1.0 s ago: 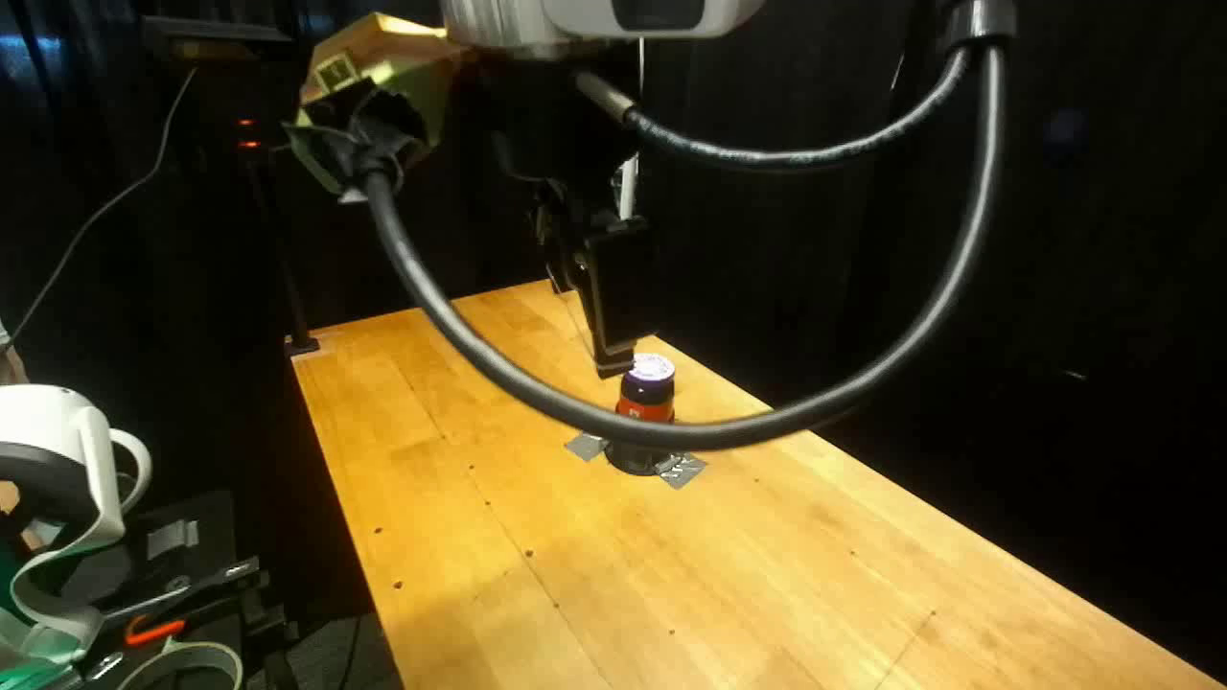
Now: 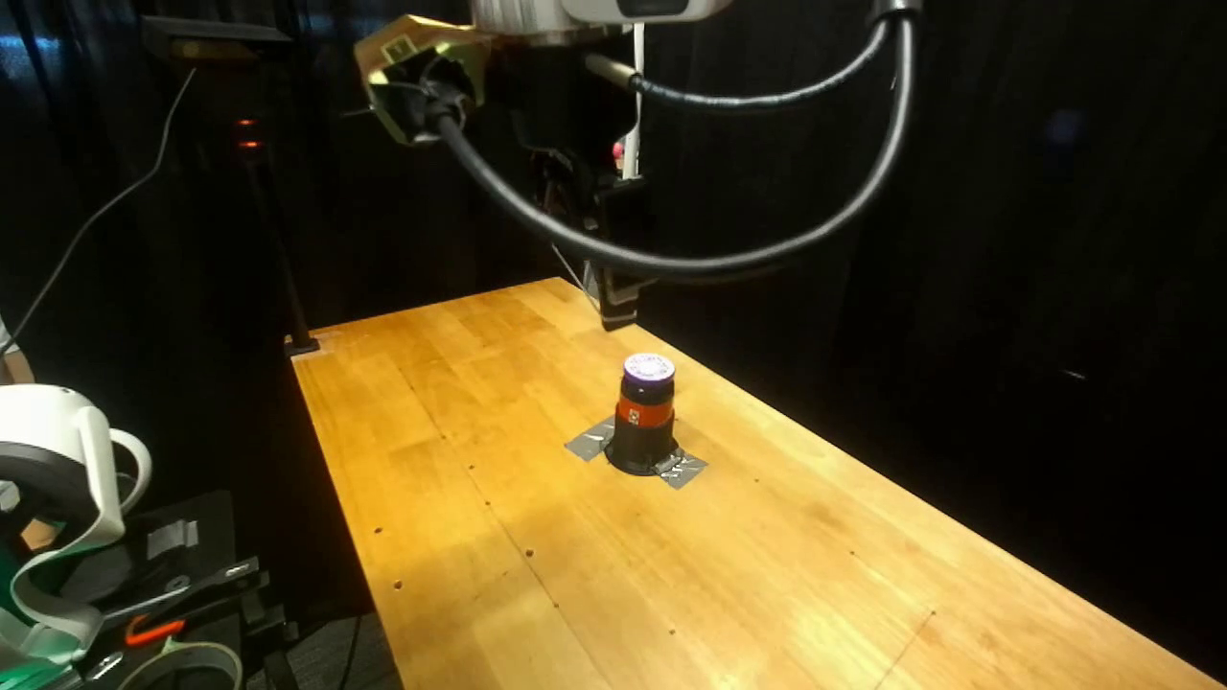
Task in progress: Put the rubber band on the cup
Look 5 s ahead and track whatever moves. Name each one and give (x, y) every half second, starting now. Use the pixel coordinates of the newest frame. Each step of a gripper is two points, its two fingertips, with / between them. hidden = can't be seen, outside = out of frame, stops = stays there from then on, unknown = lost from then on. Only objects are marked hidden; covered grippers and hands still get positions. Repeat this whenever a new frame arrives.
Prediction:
thin rubber band: (583, 284) (631, 288) (675, 303) (672, 341) (668, 368) (659, 380) (648, 386) (639, 397) stops
gripper: (620, 329)/(573, 271) (664, 266)/(623, 247) (700, 320)/(664, 298) (691, 360)/(657, 331) (689, 392)/(654, 361) (679, 401)/(644, 369) (663, 406)/(631, 370) (645, 419)/(615, 378) (638, 426)/(613, 387) (623, 418)/(616, 404) (640, 412)/(638, 407)

